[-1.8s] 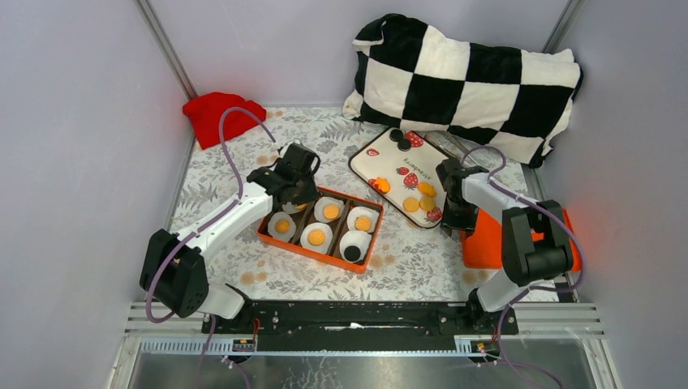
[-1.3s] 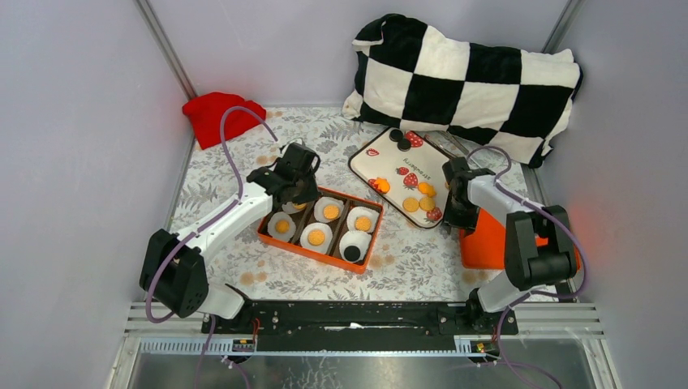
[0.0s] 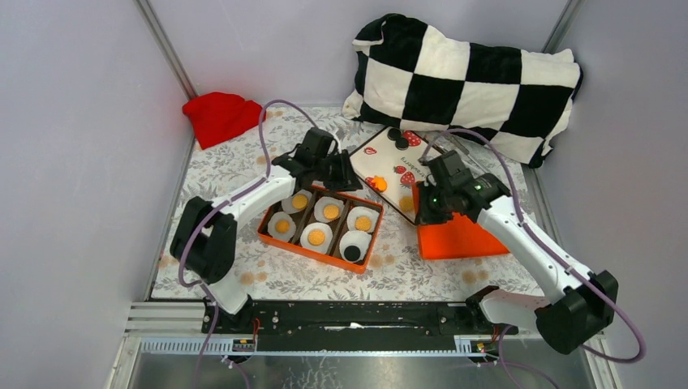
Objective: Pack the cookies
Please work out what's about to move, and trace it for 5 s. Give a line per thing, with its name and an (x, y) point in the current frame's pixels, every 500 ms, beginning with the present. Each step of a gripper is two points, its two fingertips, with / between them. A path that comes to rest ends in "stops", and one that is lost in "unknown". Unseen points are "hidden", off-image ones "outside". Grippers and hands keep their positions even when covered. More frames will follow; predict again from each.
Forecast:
orange lid: (459, 219) (429, 218) (406, 212) (401, 208) (400, 195) (392, 191) (381, 184) (369, 179) (357, 188) (347, 196) (340, 205)
orange box with cookies in paper cups: (320, 226) (320, 226) (320, 226) (320, 226) (320, 226) (320, 226) (320, 226) (320, 226) (320, 226) (328, 228) (337, 230)
robot's left gripper: (356, 188)/(361, 187) (371, 189)/(380, 185) (373, 194)/(381, 189) (377, 197)/(378, 196) (376, 192)/(377, 191) (367, 190)/(368, 189) (335, 132)/(341, 128) (269, 150)/(269, 150) (246, 197)/(246, 197) (261, 232)/(261, 232) (269, 233)/(269, 233)
robot's right gripper: (417, 223)/(417, 223) (384, 232)/(384, 232) (371, 232)/(371, 232) (369, 233)/(371, 231) (363, 234)/(373, 223) (384, 225)/(386, 223) (395, 217)/(399, 215) (378, 178)/(383, 177) (373, 206)/(376, 207) (377, 199)/(378, 199) (362, 216)/(364, 217)

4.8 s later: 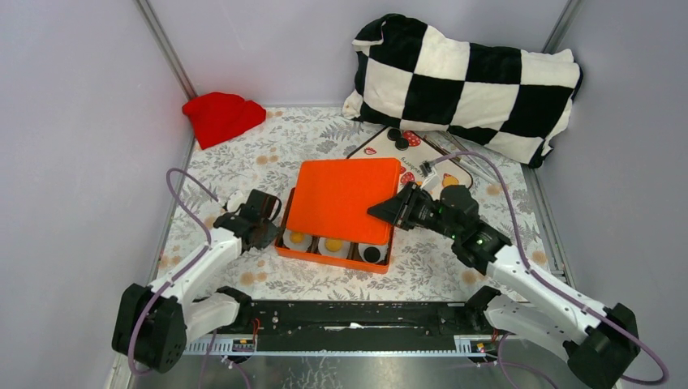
orange lid: (343, 200) (337, 212) (374, 182) (408, 173) (400, 183) (381, 192) (330, 195) (309, 199) (315, 208) (315, 203) (325, 210)
orange box with cookies in paper cups: (337, 230) (337, 230) (337, 230) (334, 230) (325, 224) (317, 215) (317, 215) (317, 215) (317, 215) (317, 215) (325, 216)
robot's left gripper: (273, 237)/(273, 237) (255, 213)/(255, 213) (278, 212)/(278, 212) (298, 201)/(298, 201) (279, 189)/(279, 189) (281, 144)/(281, 144) (275, 156)/(275, 156) (272, 176)/(272, 176) (274, 183)/(274, 183) (276, 184)/(276, 184) (279, 196)/(279, 196)
robot's right gripper: (369, 209)/(370, 210) (363, 218)/(365, 219) (393, 197)/(395, 198) (419, 195)/(422, 195) (415, 201)/(418, 201) (397, 207)/(400, 207) (351, 209)/(352, 211) (341, 204)/(341, 206) (345, 214)/(346, 215) (346, 209)/(346, 211) (359, 223)/(360, 225)

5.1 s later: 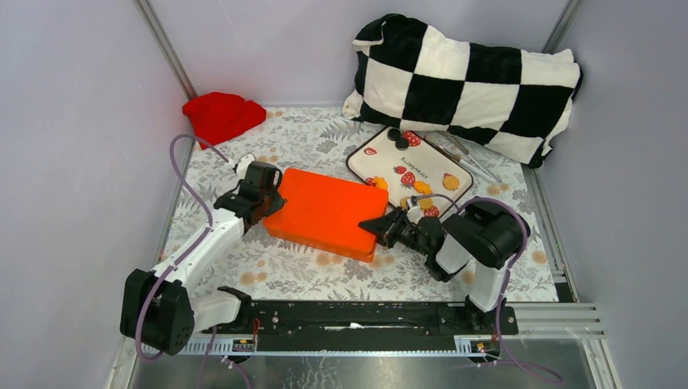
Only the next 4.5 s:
orange lid: (328, 212) (330, 213) (334, 215) (334, 217) (334, 217) (330, 217) (333, 220) (348, 228) stops
orange box with cookies in paper cups: (327, 216) (329, 217) (333, 221) (333, 221) (333, 221) (330, 222) (333, 224) (348, 232) stops
robot's left gripper: (280, 202)/(280, 202) (292, 204)/(292, 204) (303, 200)/(303, 200) (300, 197)/(300, 197) (270, 211)/(270, 211) (273, 201)/(273, 201) (274, 216)/(274, 216) (287, 228)/(287, 228) (290, 222)/(290, 222) (279, 207)/(279, 207)
robot's right gripper: (359, 223)/(360, 225) (365, 218)/(367, 228) (396, 211)/(403, 218) (406, 241)/(408, 242) (399, 235)/(399, 235) (386, 223)/(386, 223) (392, 205)/(392, 205) (381, 219)/(381, 219) (391, 232)/(391, 232) (392, 207)/(392, 207)

